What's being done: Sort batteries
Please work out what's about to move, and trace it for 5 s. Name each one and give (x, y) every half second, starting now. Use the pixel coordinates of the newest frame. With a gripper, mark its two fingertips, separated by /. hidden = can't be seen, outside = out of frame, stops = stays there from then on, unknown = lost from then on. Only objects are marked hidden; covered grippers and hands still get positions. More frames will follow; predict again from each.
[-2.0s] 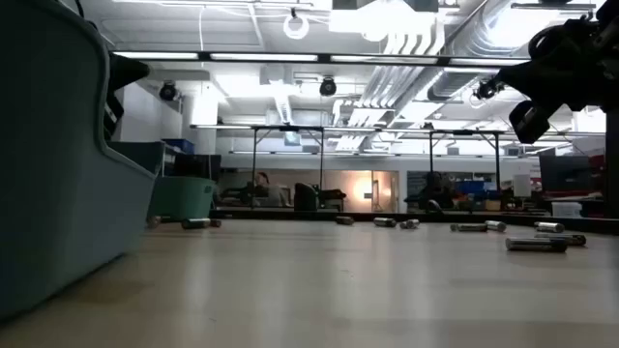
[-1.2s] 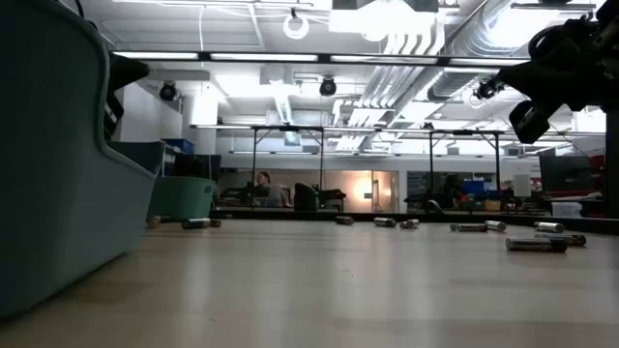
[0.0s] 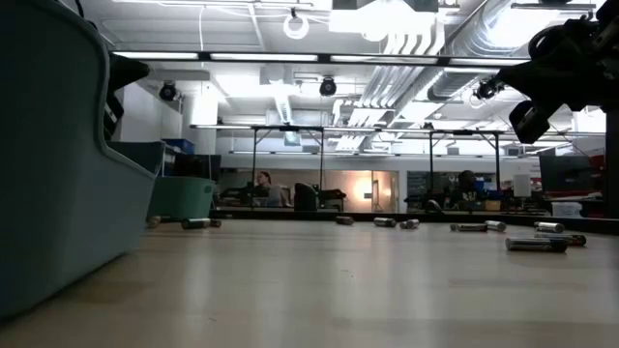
copper and black battery: (151, 222) (151, 222) (151, 222) (151, 222) (151, 222) (151, 222) (151, 222) (151, 222) (147, 196) (138, 91) hidden
robot's left gripper: (145, 71)/(145, 71) (145, 71)/(145, 71) (158, 41)/(158, 41) outside (245, 11)/(245, 11) (160, 151)/(165, 147) (136, 202)/(160, 199) (131, 235)/(155, 236) (147, 215)/(151, 215) (150, 71)/(150, 66) outside
robot's right gripper: (500, 78)/(500, 78) (500, 78)/(500, 78) (500, 78)/(500, 78) (481, 50)/(481, 50) outside (411, 54)/(411, 54) (415, 66)/(415, 66) (416, 67)/(416, 67) (416, 69)/(416, 69) (414, 74)/(414, 74) (408, 87)/(408, 87)

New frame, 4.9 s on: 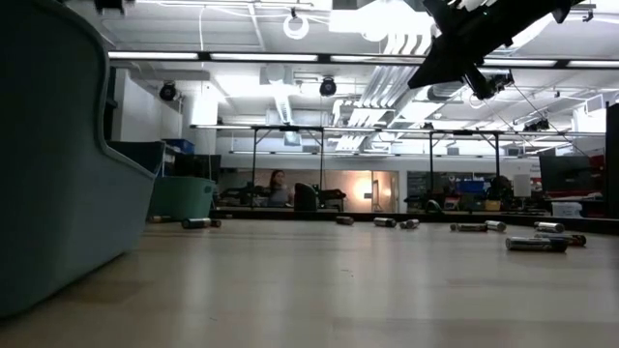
silver and black battery: (195, 223) (195, 223) (195, 223) (198, 224) (205, 224) (215, 223) (216, 197) hidden hidden hidden hidden
robot's left gripper: outside (55, 102)/(30, 67) (200, 149)/(205, 146) (186, 216)/(198, 219) (197, 219)/(210, 221) (201, 233)/(208, 235) (206, 208)/(208, 209) (161, 114)/(159, 112) (76, 118)/(55, 100) (213, 162)/(206, 163) (208, 222)/(194, 227)

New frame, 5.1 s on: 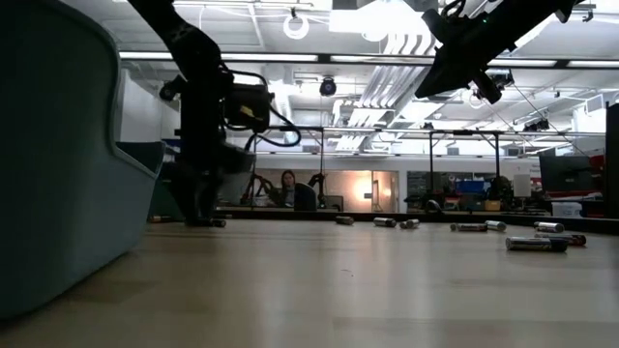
dark battery: (198, 221) (194, 146) hidden hidden hidden hidden hidden hidden hidden hidden hidden
copper and black battery: (219, 222) (219, 222) (219, 222) (219, 222) (219, 222) (210, 181) (190, 79) hidden hidden hidden hidden
robot's left gripper: (204, 225)/(192, 230) (195, 153)/(193, 152) (85, 73)/(57, 58) (237, 101)/(224, 98) (227, 211)/(208, 214) (207, 230)/(205, 230) (212, 87)/(212, 86) (42, 60)/(22, 45) (147, 140)/(146, 138) (152, 182)/(169, 183) (157, 205)/(176, 208)
robot's right gripper: (416, 96)/(416, 96) (422, 104)/(422, 104) (428, 110)/(428, 110) stops

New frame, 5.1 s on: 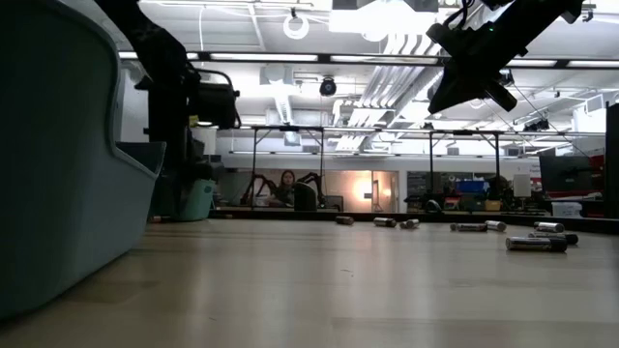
copper and black battery: (163, 219) (163, 219) (189, 113) hidden hidden hidden hidden hidden hidden hidden hidden
robot's left gripper: (161, 210)/(180, 213) (167, 226)/(171, 227) (196, 119)/(196, 117) (74, 63)/(59, 46) (105, 136)/(111, 136) (96, 190)/(119, 195) (78, 199)/(90, 205) (85, 202)/(76, 206) (75, 225)/(64, 227) (85, 213)/(85, 213) (144, 151)/(144, 151)

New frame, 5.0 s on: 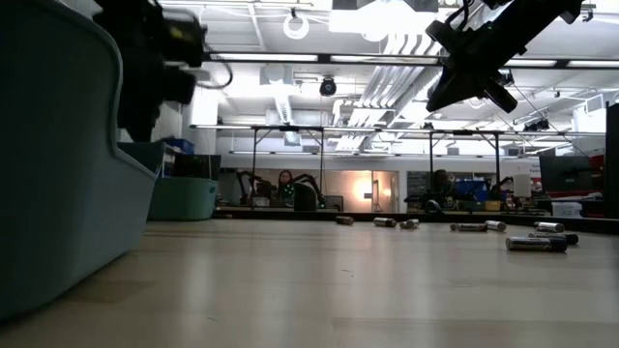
gray-blue plastic basket: (63, 164) (63, 164) (63, 164) (66, 164) (71, 167) (71, 167) (72, 164) (175, 189) (253, 197) (263, 196) (263, 198)
robot's left gripper: (144, 151)/(144, 151) outside (77, 92)/(49, 65) (97, 149)/(95, 147) (133, 93)/(129, 87) (113, 134)/(88, 115) (105, 185)/(93, 182) (218, 185)/(218, 185) (244, 174)/(244, 174) (262, 164)/(263, 168) (276, 79)/(281, 71)
robot's right gripper: (427, 110)/(427, 110) (430, 113)/(430, 113) (430, 113)/(430, 113) (430, 113)/(430, 113) (431, 114)/(431, 114) (433, 116)/(433, 116) (434, 117)/(434, 117) (434, 117)/(434, 117) (433, 116)/(433, 116) (431, 114)/(431, 114) (377, 122)/(377, 122)

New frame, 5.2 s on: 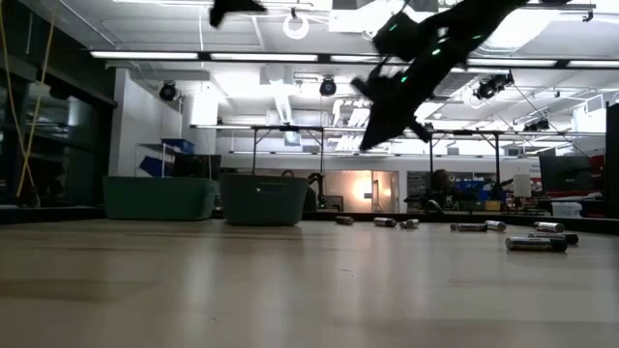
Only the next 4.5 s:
copper and black battery: (344, 220) (344, 220) (342, 220) (318, 152) (296, 83) hidden hidden hidden (191, 82) (189, 155)
robot's left gripper: (267, 12)/outside outside outside outside outside outside outside outside (184, 99)/(187, 98) (190, 148)/(204, 146)
robot's right gripper: (362, 152)/(362, 152) (334, 196)/(346, 198) (343, 237)/(355, 237) (348, 178)/(349, 178) (284, 20)/(285, 22) outside outside outside outside outside

